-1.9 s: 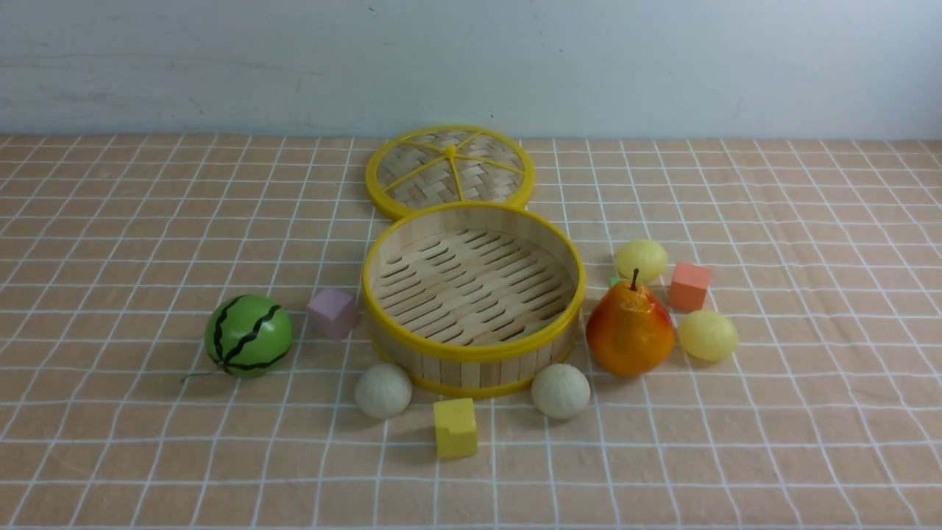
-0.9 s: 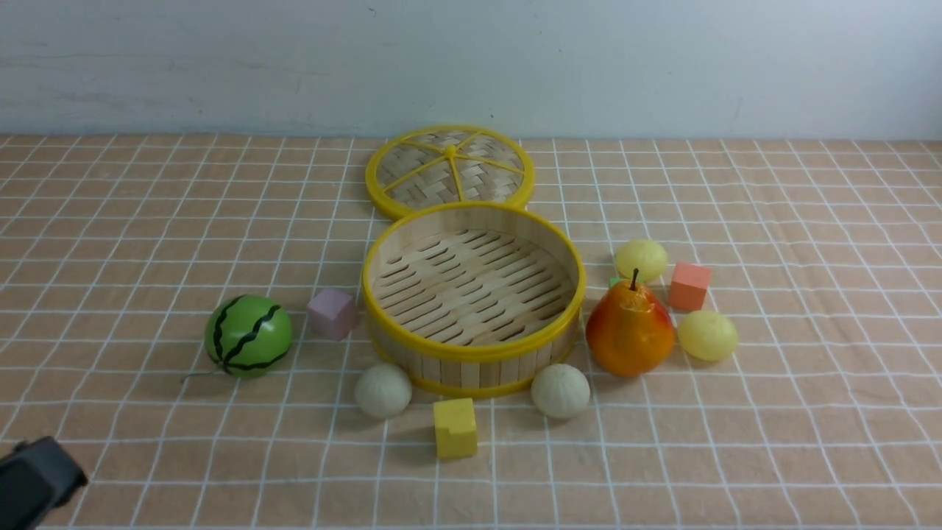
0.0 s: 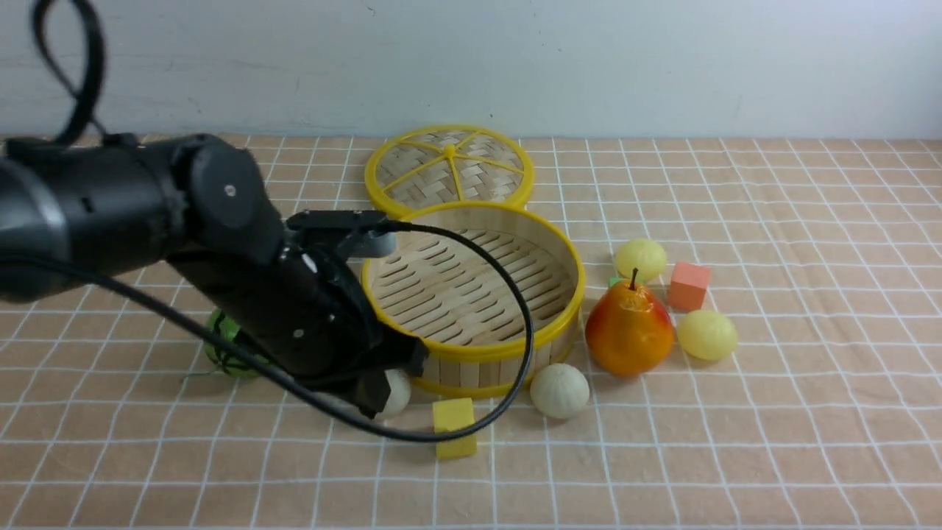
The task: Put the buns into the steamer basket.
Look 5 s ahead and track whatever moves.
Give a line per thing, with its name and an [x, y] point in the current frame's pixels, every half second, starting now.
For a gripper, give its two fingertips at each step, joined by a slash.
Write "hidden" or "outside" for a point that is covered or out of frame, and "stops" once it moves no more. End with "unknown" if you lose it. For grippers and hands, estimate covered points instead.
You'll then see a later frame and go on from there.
white bun: [383, 390] [382, 391] [378, 394] [381, 379] [400, 334] [415, 297] stops
robot's left gripper: [381, 401]/[382, 401] [380, 349]/[412, 358] [376, 371]/[396, 378] [374, 334]/[375, 334] [421, 276]/[426, 278] [367, 182]/[415, 188] [204, 315]/[204, 315] [146, 448]/[146, 448] [152, 465]/[152, 465] stops
robot's right gripper: outside outside outside outside outside outside outside outside [937, 480]/[939, 480] [630, 385]/[637, 382] [540, 386]/[577, 373]

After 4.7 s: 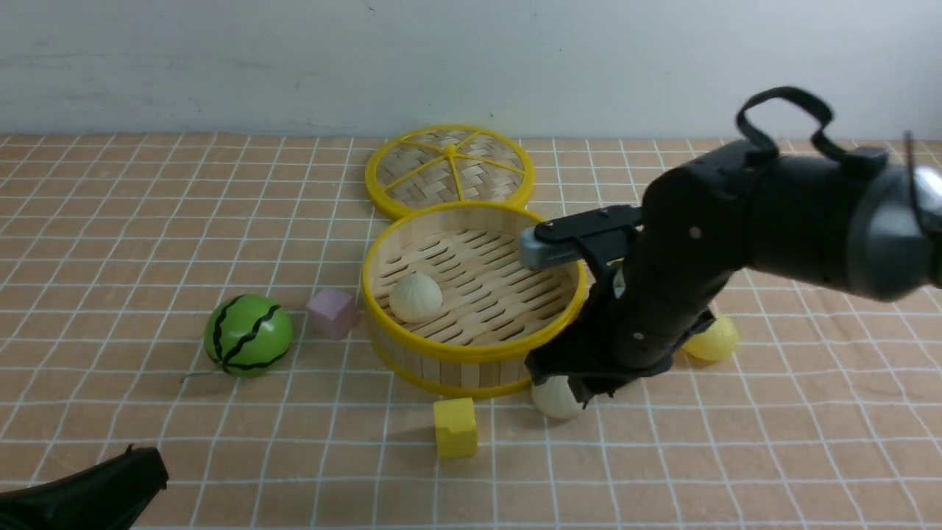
white bun: [561, 390] [562, 391] [565, 394] [509, 300] [498, 295] [502, 314] stops
yellow bun: [708, 334] [708, 334] [708, 334] [708, 334] [708, 334] [708, 334] [708, 334] [706, 334] [647, 235] [548, 251] [528, 263]
robot's right gripper: [575, 391]/[601, 381] [542, 375]/[576, 364] [562, 379]/[567, 377] [514, 256]/[518, 254] [475, 288]/[523, 276] [735, 282]/[788, 273] [691, 310]/[728, 307] [699, 324]/[722, 323] [691, 233]/[694, 232] [534, 240]/[543, 240] [519, 242]/[568, 241]

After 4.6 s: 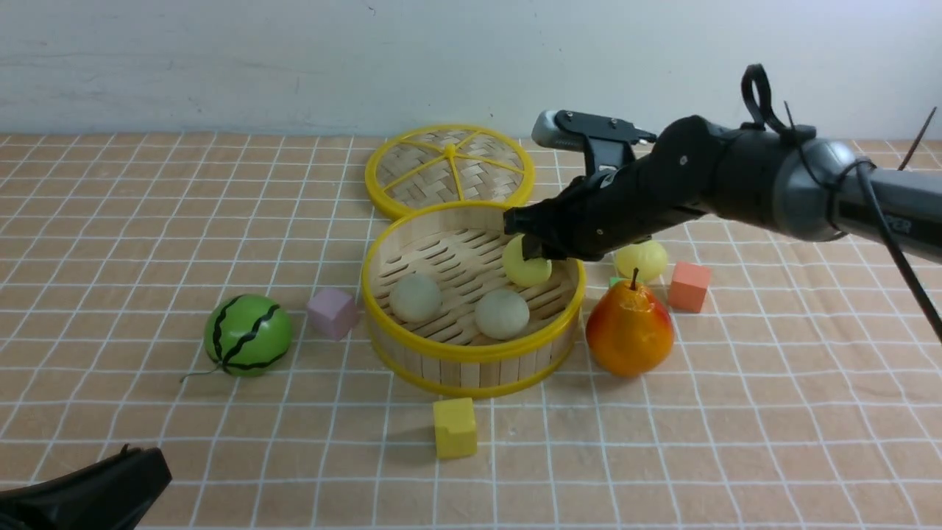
yellow bun: [640, 262] [640, 262] [640, 262] [629, 256] [570, 228] [511, 199] [455, 264] stops
robot's right gripper: [527, 246]/[542, 247] [552, 220]/[602, 216] [640, 227]/[669, 228] [625, 241]/[649, 240] [649, 232]/[650, 232] [512, 173]/[514, 173] [442, 240]/[482, 227] [592, 243]/[601, 239] [767, 338]/[767, 338] [901, 326]/[901, 326] outside

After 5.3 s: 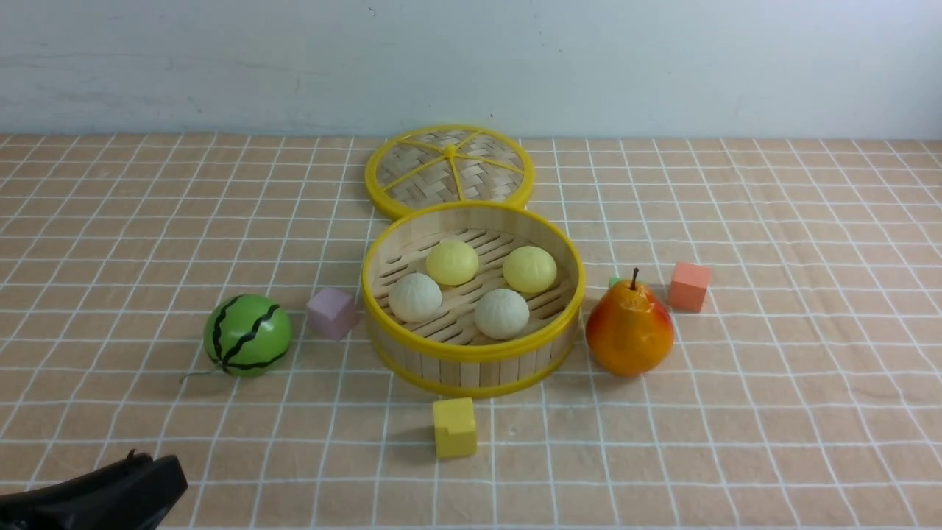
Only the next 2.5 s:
robot's left gripper: [152, 471]/[176, 474] [151, 473]/[178, 476] [55, 429]/[75, 430] outside stops

